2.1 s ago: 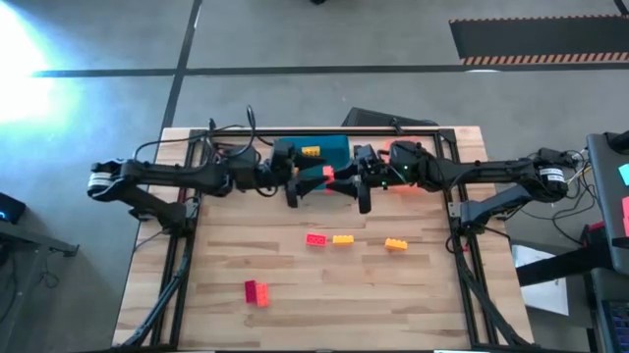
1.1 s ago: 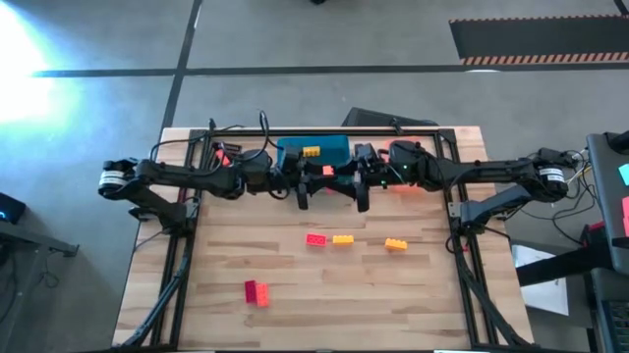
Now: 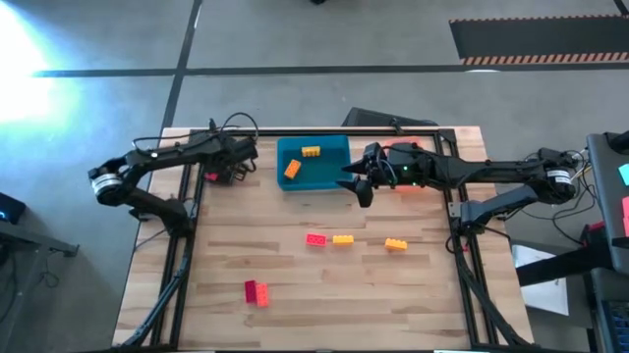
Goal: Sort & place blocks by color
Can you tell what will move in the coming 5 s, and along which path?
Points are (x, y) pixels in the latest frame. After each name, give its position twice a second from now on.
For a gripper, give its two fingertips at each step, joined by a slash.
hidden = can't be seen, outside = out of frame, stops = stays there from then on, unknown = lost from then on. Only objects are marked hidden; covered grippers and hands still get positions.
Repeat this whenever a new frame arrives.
yellow block: (396, 244) (396, 244) (396, 244) (396, 244) (396, 244) (396, 244) hidden (331, 163) hidden (330, 154) (330, 154)
robot's left gripper: (213, 162)/(220, 165) (209, 160)/(222, 164) (248, 171)/(260, 174) (282, 170)/(291, 176) (284, 171)/(292, 177) (283, 171)/(292, 177) (283, 171)/(292, 177) (290, 164)/(298, 169) (293, 161)/(300, 165) (293, 179)/(299, 184) (293, 200)/(299, 208)
robot's right gripper: (338, 180)/(342, 169) (338, 180)/(342, 170) (349, 202)/(355, 197) (402, 241)/(409, 231) (403, 249)/(408, 237) (393, 250)/(397, 239) (390, 241)/(391, 237) (335, 179)/(338, 177) (325, 154)/(332, 150) (338, 154)/(344, 149) (349, 144)/(353, 140)

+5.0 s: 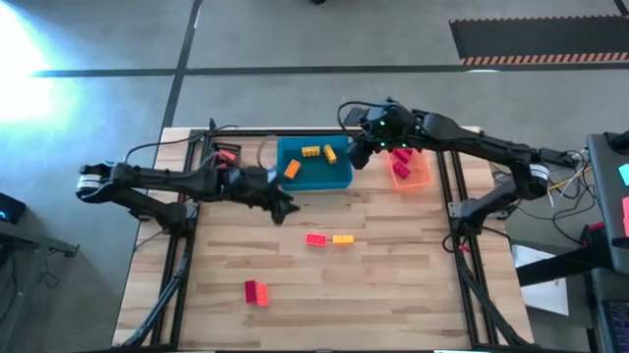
red block: (316, 239) (316, 239) (316, 239) (310, 232) (295, 213) (274, 192) (238, 167) (230, 160) (228, 164) (227, 174) hidden
robot's left gripper: (293, 200)/(299, 208) (307, 231)/(308, 244) (313, 233)/(313, 246) (314, 231)/(315, 244) (313, 233)/(313, 240) (268, 191)/(271, 196) (231, 174)/(237, 175) (219, 175)/(227, 173) (222, 172)/(234, 169) (241, 170)/(250, 168) (266, 168)/(272, 169)
robot's right gripper: (349, 144)/(353, 140) (350, 144)/(353, 141) (348, 147)/(351, 145) (349, 146)/(352, 144) (349, 146)/(351, 144) (349, 146)/(351, 144) (349, 146)/(351, 144) (349, 146)/(351, 144) (347, 152)/(349, 150) (354, 190)/(356, 188) (350, 223)/(351, 213)

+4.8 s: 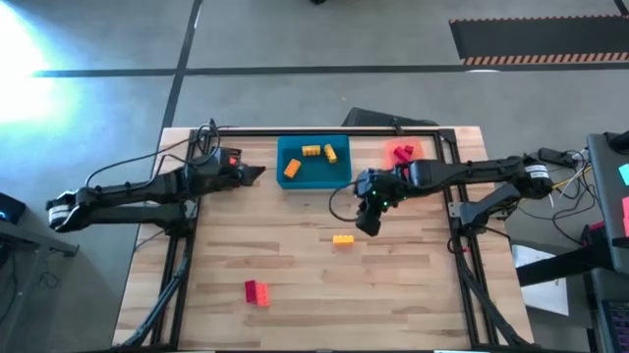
orange-yellow block: (343, 239) (343, 239) (343, 239) (337, 248) (305, 290) (288, 317) (290, 319) (288, 312) (282, 296) (277, 275) (273, 252)
magenta block: (251, 291) (251, 291) (251, 291) (248, 292) (234, 294) (225, 296) stops
robot's left gripper: (258, 169)/(265, 168) (273, 165)/(278, 166) (279, 168)/(285, 169) (279, 166)/(285, 166) (280, 166)/(285, 166) (287, 201)/(290, 203) (278, 283)/(279, 287) (295, 320)/(295, 320) (282, 299)/(282, 299) (279, 244)/(279, 244) (273, 236)/(273, 236)
robot's right gripper: (357, 212)/(359, 207) (348, 233)/(348, 221) (347, 244)/(347, 234) (348, 245)/(349, 241) (346, 236)/(346, 236) (340, 224)/(340, 224) (351, 214)/(351, 214) (360, 208)/(360, 208) (362, 207)/(362, 207) (360, 206)/(360, 206) (356, 196)/(356, 196)

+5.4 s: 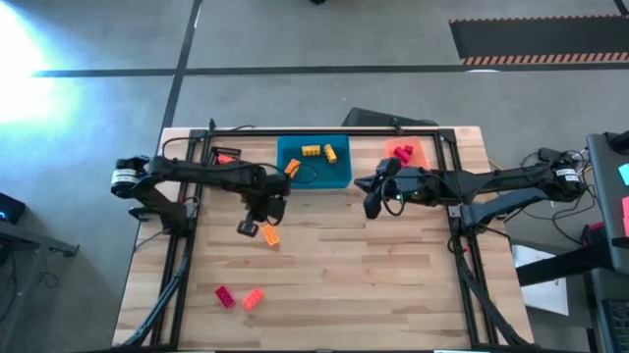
orange-yellow block: (269, 234) (269, 234) (269, 234) (270, 235) (277, 235) (288, 219) (302, 195) (316, 169) (316, 169) (316, 167) (316, 163)
robot's left gripper: (264, 221)/(264, 221) (259, 220)/(259, 220) (279, 223)/(269, 234) (275, 230)/(264, 241) (278, 226)/(269, 237) (280, 218)/(277, 225) (313, 170)/(315, 177) (317, 169)/(318, 177) stops
robot's right gripper: (355, 182)/(355, 182) (356, 177)/(356, 177) (357, 176)/(357, 176) (357, 177)/(358, 177) (358, 177)/(358, 177) (357, 178)/(357, 178) (345, 165)/(345, 164) (324, 161)/(326, 154) (314, 178)/(317, 159) (310, 171)/(312, 156) (311, 162)/(312, 154)

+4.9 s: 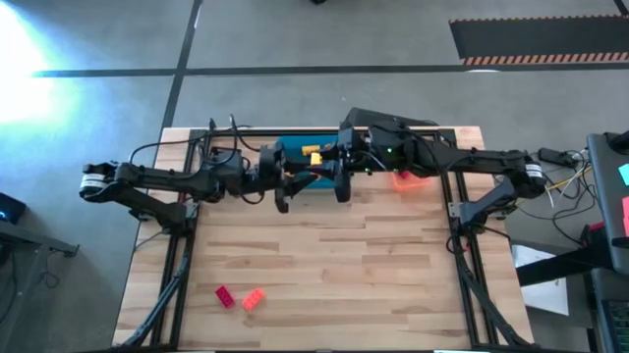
orange-yellow block: (316, 165) (318, 159) hidden hidden (337, 168) stops
robot's left gripper: (317, 166)/(318, 176) (312, 179)/(317, 191) (297, 193)/(304, 200) (269, 204)/(280, 208) (255, 233)/(266, 237) (233, 271)/(247, 274) (218, 289)/(234, 289) (216, 287)/(233, 286) (214, 290)/(230, 289) (215, 295)/(230, 295) (214, 306)/(230, 307)
robot's right gripper: (311, 164)/(312, 156) (318, 147)/(320, 140) (319, 155)/(324, 151) (319, 159)/(326, 152) (325, 154)/(334, 147) (333, 167)/(339, 159) (345, 169)/(350, 161) (335, 159)/(340, 151) stops

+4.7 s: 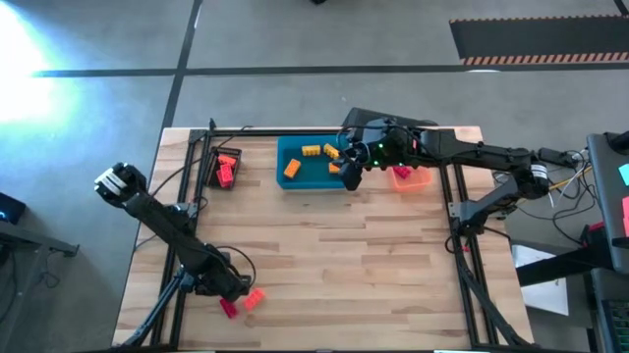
magenta block: (228, 307) (229, 308) (224, 310) (218, 313) hidden hidden hidden (289, 187) (313, 175) (320, 170) (322, 169)
robot's left gripper: (214, 296)/(230, 297) (215, 306)/(231, 307) (220, 306)/(235, 306) (223, 305)/(231, 307) (218, 310)/(225, 321) (220, 305)/(222, 313) (249, 273)/(251, 277) (292, 177)/(292, 180) (322, 170)/(322, 174) (325, 161)/(325, 166) (325, 161)/(326, 167)
robot's right gripper: (334, 162)/(340, 155) (335, 164)/(340, 157) (335, 164)/(340, 157) (335, 164)/(340, 157) (335, 166)/(340, 160) (334, 170)/(339, 163) (338, 175)/(342, 165) (328, 173)/(330, 163) (323, 176)/(325, 164) (323, 178)/(325, 162) (324, 171)/(324, 167)

